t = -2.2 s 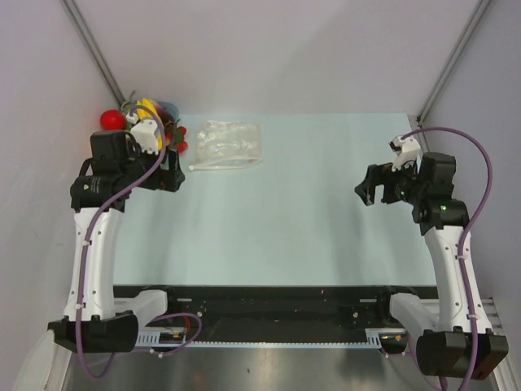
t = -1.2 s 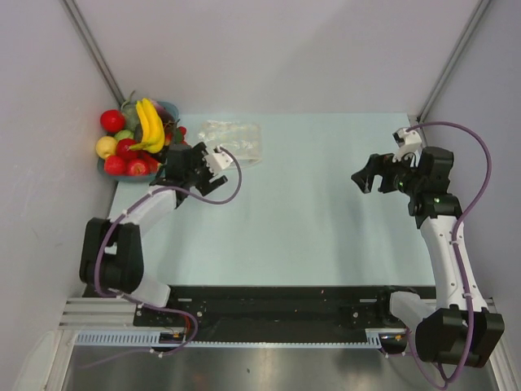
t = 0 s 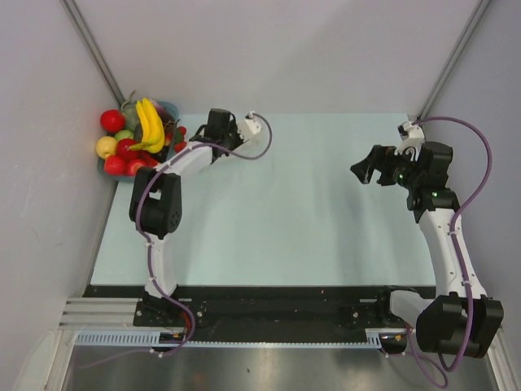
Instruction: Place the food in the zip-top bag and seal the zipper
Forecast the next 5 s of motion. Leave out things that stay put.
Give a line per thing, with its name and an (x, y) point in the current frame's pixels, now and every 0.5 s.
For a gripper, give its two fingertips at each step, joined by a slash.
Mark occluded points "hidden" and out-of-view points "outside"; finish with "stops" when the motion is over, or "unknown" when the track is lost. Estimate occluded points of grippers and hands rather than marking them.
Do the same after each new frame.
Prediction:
clear zip-top bag: (230, 143) (251, 149) (263, 160) (255, 179) (254, 178) (265, 180) (282, 185) (290, 199) (286, 195) (286, 191) (285, 190)
robot's left gripper: (233, 142)/(233, 142) (242, 116)/(242, 116) (256, 157)/(256, 157) (255, 163)/(255, 163) (255, 162)/(255, 162) (249, 168)/(249, 168) (246, 177)/(248, 176) (259, 190)/(267, 190) (193, 137)/(212, 133) (124, 105)/(148, 115) (130, 137)/(144, 157)
robot's right gripper: (352, 167)/(376, 165) (357, 139)/(381, 136) (338, 144)/(360, 140) (281, 150)/(301, 144) (256, 166)/(270, 160) (281, 158)/(281, 158) (312, 171)/(312, 171) (305, 189)/(305, 189) (300, 185)/(300, 185) (299, 181)/(299, 181) (297, 181)/(297, 181)

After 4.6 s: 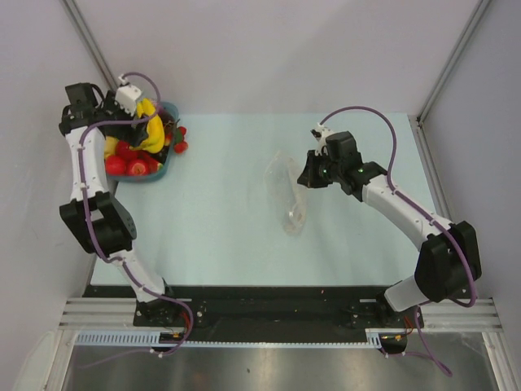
clear zip-top bag: (286, 191) (285, 190) (284, 190) (284, 190) (289, 191) (290, 191) (285, 188) (283, 195) (279, 201) (272, 204) (263, 200)
yellow banana bunch: (150, 127) (150, 127) (150, 127) (148, 123) (203, 120) (248, 140) (272, 204) (273, 208) (270, 199) (265, 190) (250, 181)
robot's left gripper: (127, 120)/(148, 135) (128, 136)/(142, 157) (134, 137)/(144, 155) (141, 142)/(143, 146) (159, 111)/(163, 116) (239, 183)/(239, 190) (249, 224)/(248, 230) (250, 223)/(250, 228) (254, 211)/(256, 215) (263, 207)/(267, 210) (261, 203)/(267, 206)
robot's right gripper: (299, 181)/(299, 181) (296, 181)/(296, 181) (296, 180)/(296, 180) (297, 181)/(297, 181) (299, 179)/(299, 179) (298, 178)/(298, 178) (293, 179)/(293, 179) (286, 192)/(286, 192) (285, 197)/(285, 197) (275, 201)/(275, 201) (272, 197)/(272, 197)

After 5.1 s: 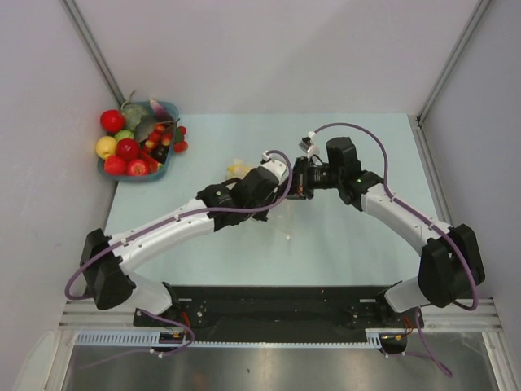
clear zip-top bag: (262, 200) (281, 220) (278, 219) (277, 213) stops
yellow banana bunch: (248, 180) (279, 236) (277, 231) (274, 223) stops
bright red fruit: (115, 165) (115, 165) (115, 165) (115, 165) (115, 165) (116, 165) (116, 165) (116, 165) (116, 165) (135, 166) (221, 180)
robot's left gripper: (261, 204)/(267, 207) (257, 195)/(275, 223) (260, 219)/(257, 251) (263, 231)/(263, 231) (239, 183)/(250, 212) (132, 147)/(161, 149) (101, 158)/(129, 156) (100, 159)/(127, 160) (105, 164)/(125, 164) (105, 153)/(124, 154) (229, 148)/(242, 165)
robot's right gripper: (272, 196)/(272, 196) (273, 197)/(273, 197) (277, 201)/(277, 201) (284, 188)/(284, 188) (291, 198)/(291, 198) (292, 195)/(292, 195) (291, 194)/(291, 194) (290, 194)/(290, 194) (287, 191)/(287, 191) stops

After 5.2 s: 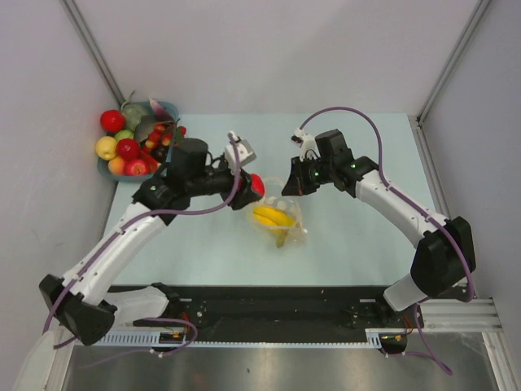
bright red fruit: (254, 186) (260, 206) (265, 226) stops
dark red apple: (128, 149) hidden hidden (128, 149) (128, 149) (128, 149) (128, 149) (132, 150) (135, 147) (209, 140) (255, 199)
robot's left gripper: (251, 179)/(261, 195) (250, 189)/(266, 210) (150, 143)/(177, 145) (111, 144)/(137, 138) (112, 152)/(136, 144) (118, 146)/(130, 142) (108, 140)/(133, 132) (118, 155)/(141, 147) (120, 151)/(140, 144) (202, 139)/(223, 146) (259, 199)/(275, 217)

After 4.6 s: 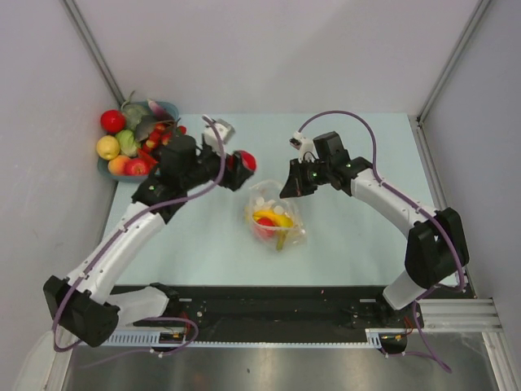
dark red apple: (243, 162) (261, 215) (265, 230) (265, 230) (266, 230) (267, 231) (267, 231) (267, 232) (267, 234) (268, 238) (270, 240)
yellow pear: (107, 147) (107, 147) hidden hidden hidden hidden hidden hidden (252, 189) (268, 213) (266, 215)
robot's left gripper: (234, 159)/(253, 171) (249, 198)/(268, 215) (144, 152)/(169, 148) (94, 144)/(119, 132) (94, 144)/(118, 134) (95, 149)/(117, 140) (99, 145)/(115, 139) (166, 130)/(184, 132) (251, 190)/(261, 204) (246, 187)/(256, 212) (253, 214)/(240, 241)

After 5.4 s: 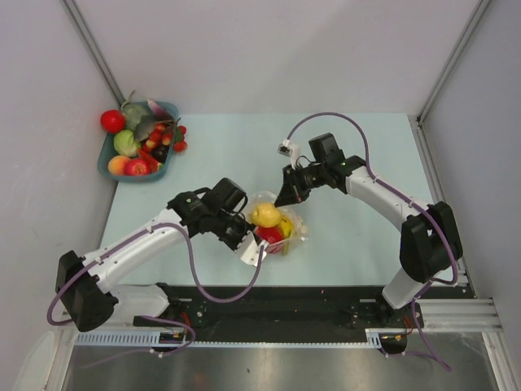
clear zip-top bag: (275, 223) (274, 226) (273, 234) (272, 232) (271, 230) (270, 226) (272, 223) (271, 223) (272, 222) stops
yellow banana bunch: (273, 230) (265, 239) (263, 242) (263, 242) (263, 241) (264, 239) stops
bright red fruit: (266, 235) (257, 243) (256, 247) (256, 246) (256, 246) (260, 246) (268, 245) stops
dark red apple: (273, 240) (277, 243) (274, 249) (274, 248) (275, 245) (280, 243) (286, 242) (286, 242) (286, 241) stops
yellow pear: (265, 215) (270, 218) (270, 225) (271, 224) (271, 222) (272, 219) (279, 216) (277, 216) (277, 215) stops
robot's left gripper: (253, 240)/(253, 240) (262, 223)/(262, 223) (258, 233)/(258, 233) (260, 229)/(260, 229) (258, 227)/(258, 227) (248, 208)/(253, 225) (168, 154)/(191, 160) (123, 155)/(144, 149) (102, 124)/(124, 111) stops
robot's right gripper: (275, 205)/(275, 205) (273, 203)/(273, 203) (292, 198)/(302, 181) (318, 239)/(328, 220) (302, 240)/(303, 235) (303, 217)/(303, 217) (302, 217)/(302, 216) (300, 217)/(300, 216) (297, 216)/(297, 215) (294, 210)/(294, 210) (292, 208)/(293, 208)

